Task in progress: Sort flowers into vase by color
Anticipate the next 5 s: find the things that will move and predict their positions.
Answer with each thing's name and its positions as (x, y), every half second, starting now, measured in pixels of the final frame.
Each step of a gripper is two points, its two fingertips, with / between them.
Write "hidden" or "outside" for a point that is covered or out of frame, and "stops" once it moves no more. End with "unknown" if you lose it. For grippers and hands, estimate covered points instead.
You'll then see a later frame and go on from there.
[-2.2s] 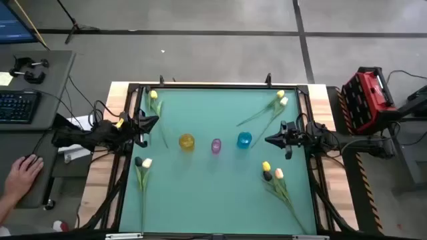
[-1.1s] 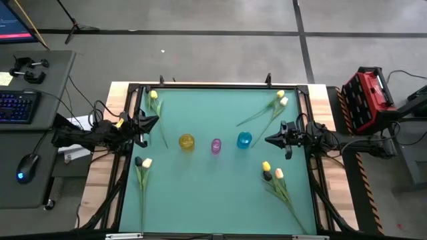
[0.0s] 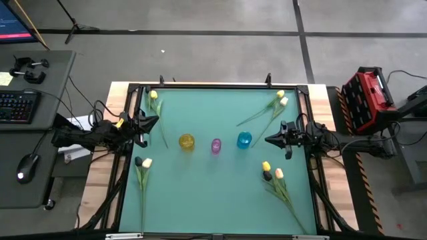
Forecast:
robot's right gripper: (265, 140)/(265, 140) (265, 140)/(265, 140) (265, 140)/(265, 140) (265, 140)/(265, 140) (265, 140)/(265, 140) (265, 140)/(265, 140) (265, 140)/(265, 140) (265, 139)/(265, 139) (277, 103)/(277, 103) (273, 110)/(280, 112) (271, 116)/(280, 119)

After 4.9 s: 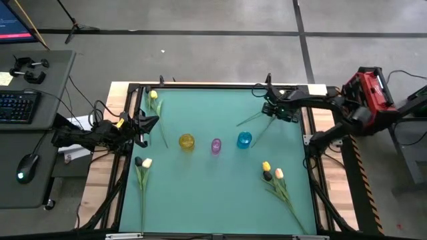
pale pink tulip: (271, 121) (271, 121) (270, 111) (252, 105) (244, 105) (243, 106) (243, 108) (242, 114) stops
robot's right gripper: (272, 116)/(281, 119) (276, 116)/(278, 117) (267, 103)/(267, 103) (248, 101)/(248, 101) (240, 100)/(240, 100) (241, 102)/(241, 102) (240, 104)/(240, 104) (240, 109)/(241, 105) (251, 123)/(253, 117) (279, 168)/(285, 166) (289, 193)/(297, 190)

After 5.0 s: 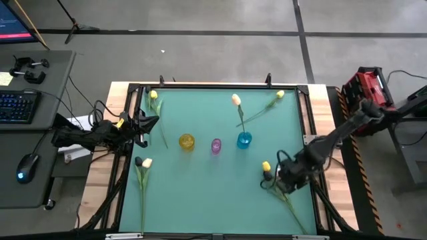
peach pink tulip: (289, 199) (289, 199) (290, 199) (290, 199) (290, 198) (288, 190) (273, 144) (267, 108) (258, 113) (255, 123) (260, 118)
robot's right gripper: (289, 193)/(297, 190) (283, 195)/(291, 191) (285, 191)/(291, 188) (288, 189)/(293, 186) (285, 190)/(292, 187) (289, 186)/(290, 185) (270, 133)/(270, 133) (269, 102)/(269, 102) (258, 107)/(258, 107) (256, 130)/(261, 124) (279, 167)/(286, 159)

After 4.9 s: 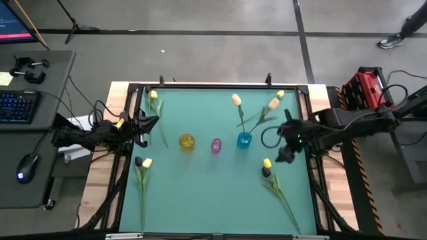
black tulip: (278, 194) (278, 194) (278, 194) (277, 194) (276, 194) (261, 187) (228, 159) (215, 128) (218, 120) (219, 126) (225, 131)
yellow tulip: (281, 193) (281, 193) (281, 193) (280, 193) (279, 193) (275, 192) (265, 191) (260, 191) stops
robot's right gripper: (276, 161)/(282, 153) (274, 190)/(280, 185) (272, 197)/(279, 192) (269, 194)/(277, 187) (268, 195)/(275, 189) (266, 189)/(267, 189) (215, 161)/(215, 161) (215, 118)/(215, 118) (216, 115)/(216, 115) (216, 122)/(216, 121) (222, 141)/(226, 130)

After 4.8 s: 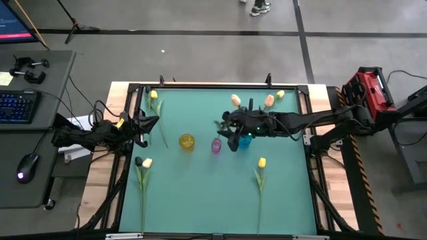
black tulip: (222, 128) (230, 137) (223, 135) (219, 136) (221, 150) (213, 153) stops
yellow tulip: (260, 191) (260, 191) (260, 191) (260, 191) (260, 191) (260, 191) (260, 191) (266, 189) (261, 171) (256, 155) (253, 146)
robot's right gripper: (218, 132)/(221, 125) (235, 156)/(239, 145) (240, 165)/(244, 154) (232, 147)/(233, 137) (264, 176)/(272, 168) (262, 185)/(274, 183) (257, 182)/(270, 179) (262, 180)/(263, 180) (256, 155)/(256, 155) (251, 149)/(251, 149) (252, 142)/(252, 142)

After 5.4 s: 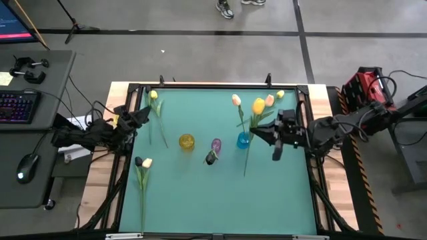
yellow tulip: (253, 132) (244, 124) (233, 115) (226, 104) (214, 107) (204, 110) (198, 112) (195, 114) (192, 118) stops
robot's left gripper: (151, 107)/(151, 107) (156, 101)/(156, 105) (156, 96)/(157, 102) (168, 100)/(169, 106) (167, 90)/(170, 96) (158, 86)/(162, 92) (156, 85)/(161, 91) stops
robot's right gripper: (251, 128)/(251, 128) (243, 120)/(243, 120) (231, 113)/(231, 113) (228, 97)/(228, 97) (208, 108)/(208, 108) (200, 106)/(200, 106) (197, 109)/(197, 109) (194, 112)/(194, 112) (191, 115)/(191, 115) stops

